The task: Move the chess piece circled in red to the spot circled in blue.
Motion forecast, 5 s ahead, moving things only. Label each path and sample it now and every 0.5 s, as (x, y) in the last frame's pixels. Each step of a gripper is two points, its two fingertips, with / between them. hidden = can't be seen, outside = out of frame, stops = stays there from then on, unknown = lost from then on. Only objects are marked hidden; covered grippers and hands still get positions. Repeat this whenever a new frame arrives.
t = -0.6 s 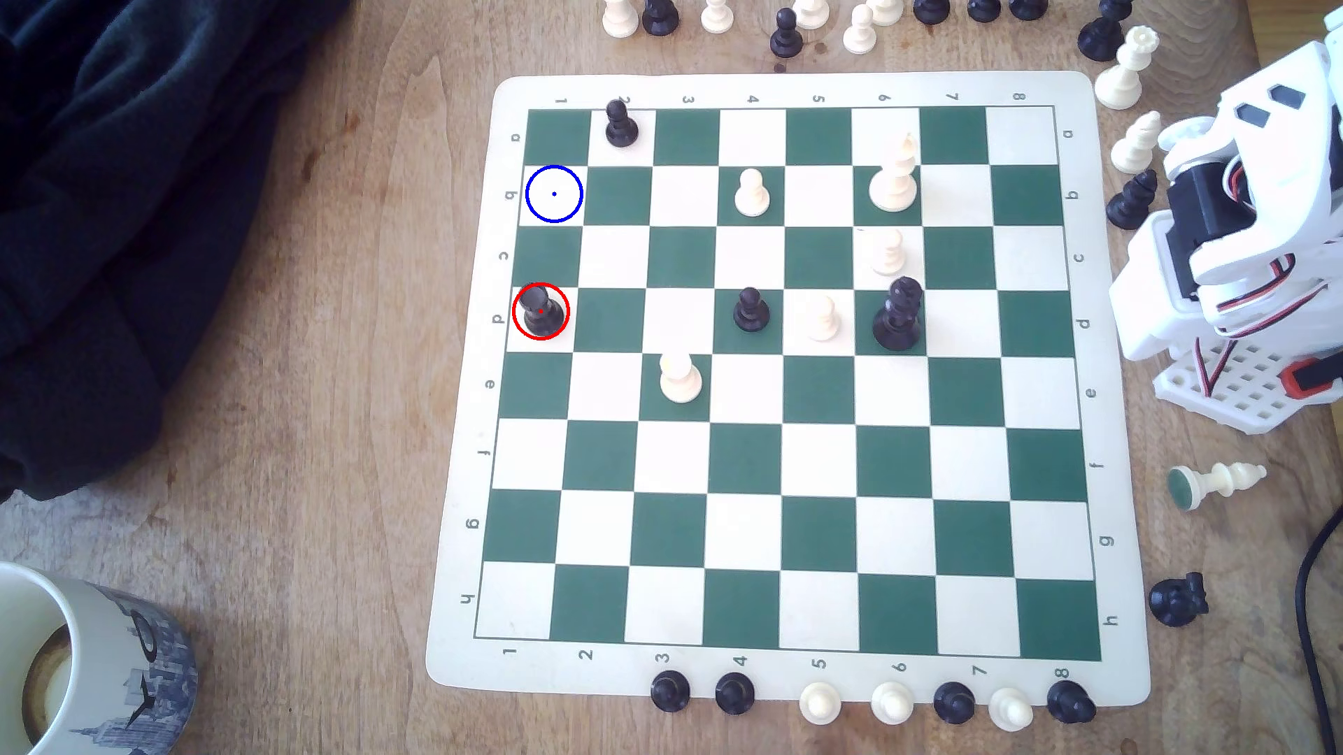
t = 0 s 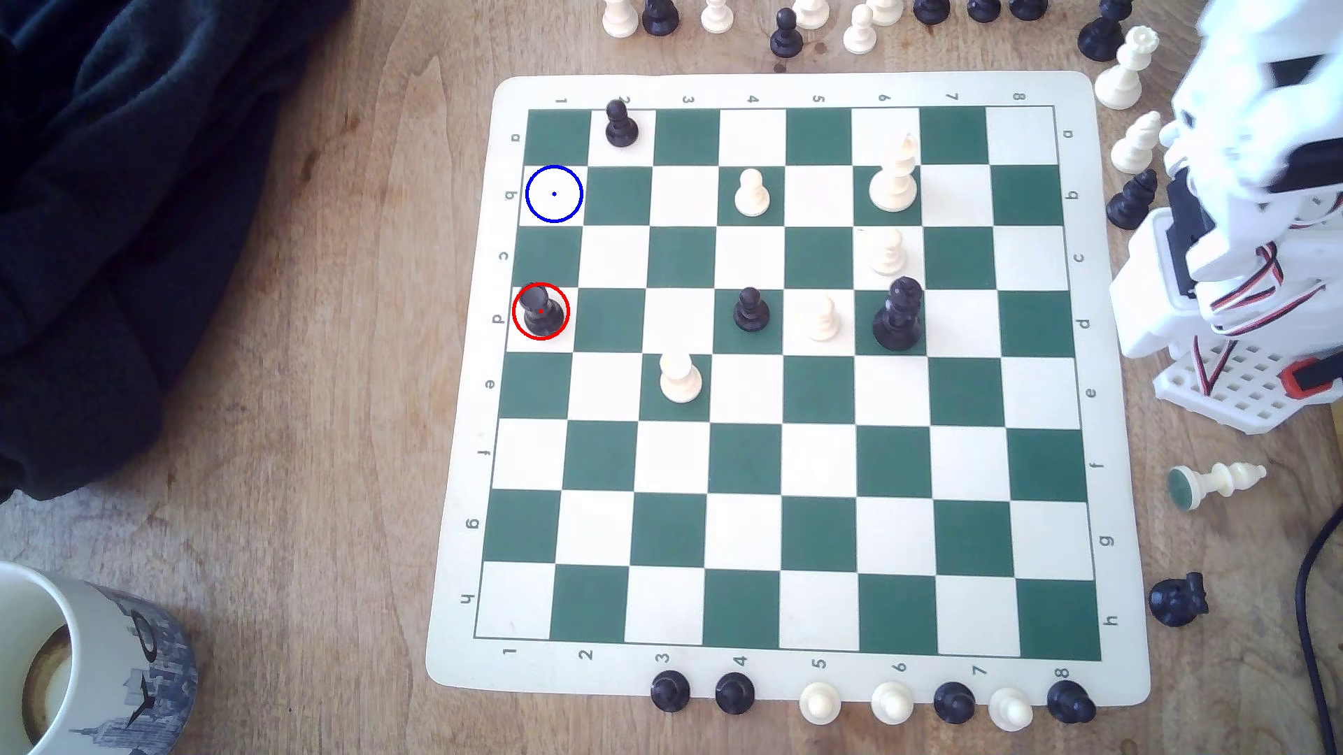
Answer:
black chess piece: (541, 312) (541, 312) (541, 312) (541, 312) (541, 312) (541, 312) (541, 312) (541, 312) (541, 312) hidden (520, 279)
gripper: outside (818, 92)/(819, 91) (660, 205)/(660, 204) (538, 248)/(540, 217) (526, 283)/(529, 248) (548, 307)/(552, 271) (549, 320)/(553, 285) (513, 313)/(518, 279) (516, 318)/(520, 288) (514, 331)/(515, 319) (503, 318)/(504, 306)

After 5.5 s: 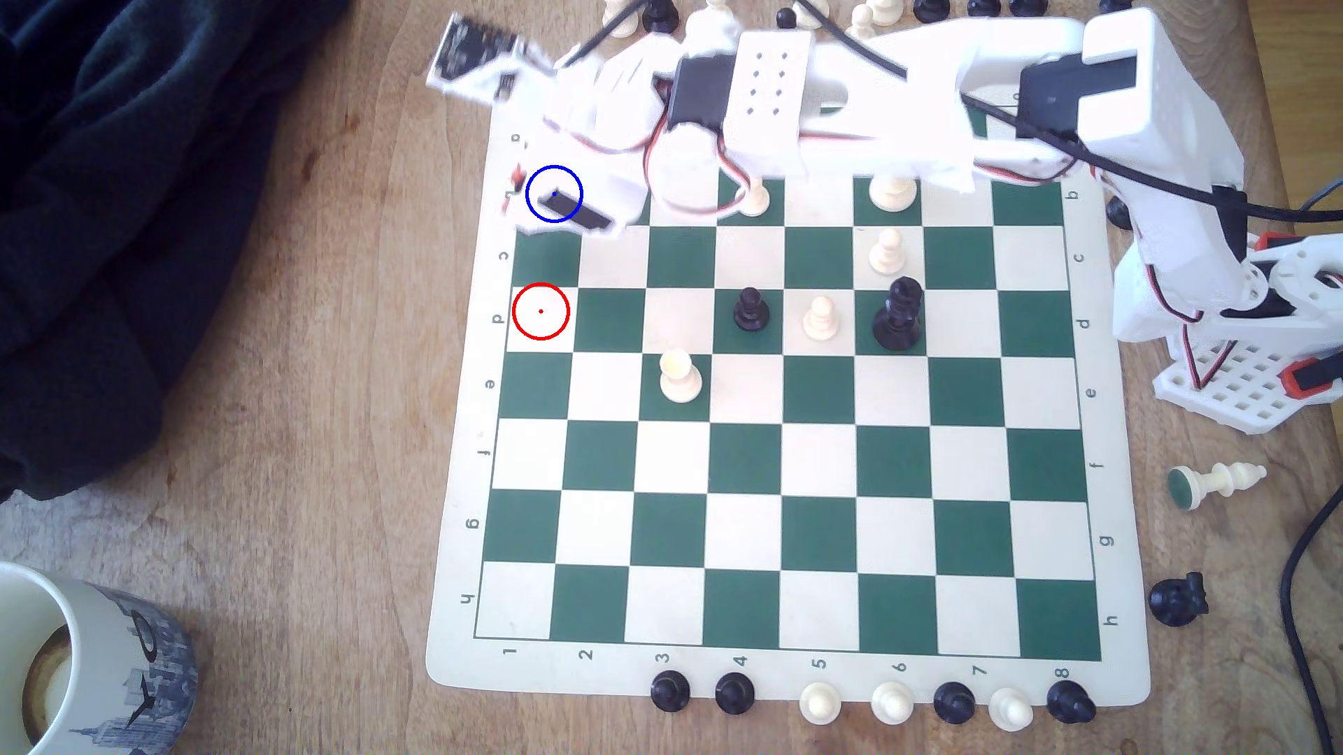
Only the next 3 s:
black chess piece: (527, 199) (516, 134) (539, 174) (544, 183) stops
gripper: (503, 218)/(505, 206) (491, 156)/(494, 144) (512, 187)/(514, 176) (518, 194)/(521, 181) (562, 206)/(573, 161) (598, 202)/(608, 153) (676, 208)/(679, 185)

